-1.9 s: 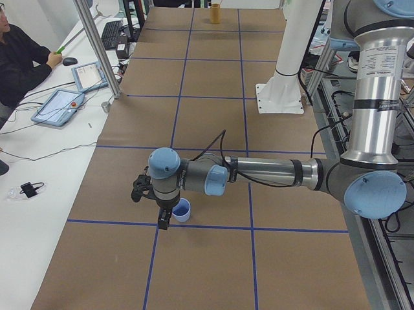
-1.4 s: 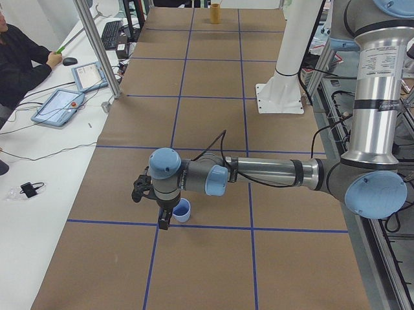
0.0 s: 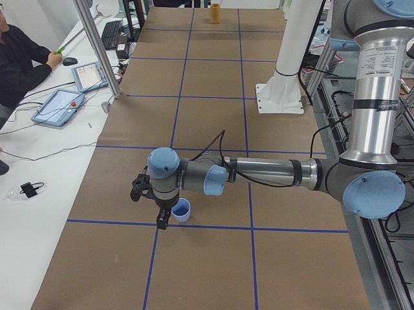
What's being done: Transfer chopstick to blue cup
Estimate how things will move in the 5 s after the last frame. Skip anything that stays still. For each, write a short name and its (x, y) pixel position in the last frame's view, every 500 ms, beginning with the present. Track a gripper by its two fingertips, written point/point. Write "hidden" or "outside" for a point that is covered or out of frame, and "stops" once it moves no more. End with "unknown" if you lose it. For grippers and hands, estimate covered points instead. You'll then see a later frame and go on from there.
blue cup: (181, 210) (181, 210) (181, 210) (181, 210) (181, 210) (181, 210) (181, 210) (181, 210) (181, 210) (181, 210) (173, 197)
robot's left gripper: (165, 225)/(172, 202) (163, 222)/(170, 200) (164, 223)/(170, 201) (168, 227)/(172, 204) (171, 227)/(175, 204) (175, 223)/(179, 202) (174, 227)/(179, 206) (175, 228)/(179, 207) (177, 227)/(181, 206) (178, 222)/(180, 212) (174, 208)/(174, 207)

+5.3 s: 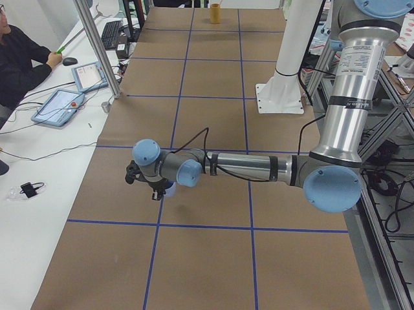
blue cup: (167, 186) (152, 141) (171, 109) (188, 87) (190, 87) stops
robot's left gripper: (164, 193)/(164, 192) (148, 147)/(148, 146) (165, 113)/(165, 112) (193, 87)/(193, 87) (195, 88)/(195, 88) (194, 89)/(194, 89) (193, 90)/(193, 89) (188, 90)/(186, 80) (180, 92)/(179, 80) (179, 93)/(178, 81) (181, 95)/(179, 84)
robot's right gripper: (207, 5)/outside (207, 5)/outside (208, 7)/(207, 1) (207, 7)/(207, 2) (207, 7)/(207, 2) (207, 7)/(207, 3) (207, 7)/(207, 3) (206, 8)/(206, 3) (208, 1)/outside (213, 2)/outside (219, 4)/outside

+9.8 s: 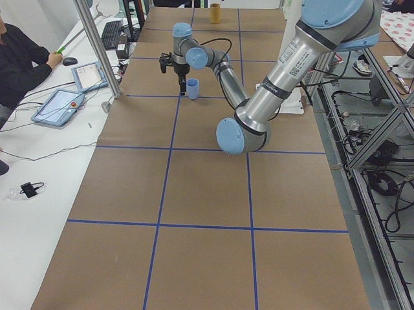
pink chopstick: hidden hidden hidden hidden hidden hidden (172, 8) (177, 20) (184, 40) (191, 60) (195, 68)
robot's left gripper: (182, 95)/(181, 84) (182, 95)/(181, 83) (182, 95)/(181, 83) (182, 96)/(181, 84) (183, 97)/(181, 85) (184, 99)/(182, 87) (182, 105)/(181, 93) (168, 124)/(169, 110) (151, 154)/(155, 138) (149, 161)/(153, 145) (149, 162)/(153, 146)
robot's right gripper: (223, 3)/(223, 2) (222, 2)/(222, 2) outside outside outside outside outside (182, 14)/(182, 14) (191, 34)/(191, 34) (201, 50)/(201, 49) (205, 58)/(205, 57)

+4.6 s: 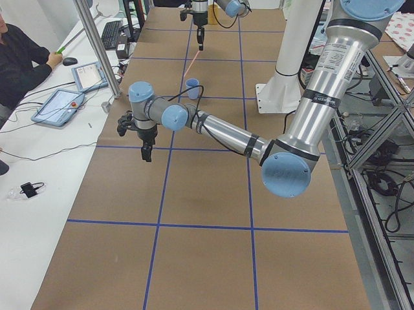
pink chopstick: (192, 63) (195, 69) (198, 76) (198, 77) stops
robot's left gripper: (149, 161)/(153, 145) (149, 162)/(153, 146) (149, 162)/(153, 146) (149, 162)/(153, 147) (148, 161)/(152, 145) (148, 160)/(152, 144) (149, 164)/(152, 146) (153, 200)/(161, 179) (164, 225)/(171, 202) stops
robot's right gripper: (202, 51)/(202, 51) (205, 58)/(205, 58) (208, 63)/(208, 62) (206, 67)/(207, 66) (204, 70)/(205, 66) (195, 57)/(198, 51) (188, 33)/(190, 27) (195, 15)/(194, 8) (203, 7)/(202, 1) (203, 2)/outside (207, 5)/outside

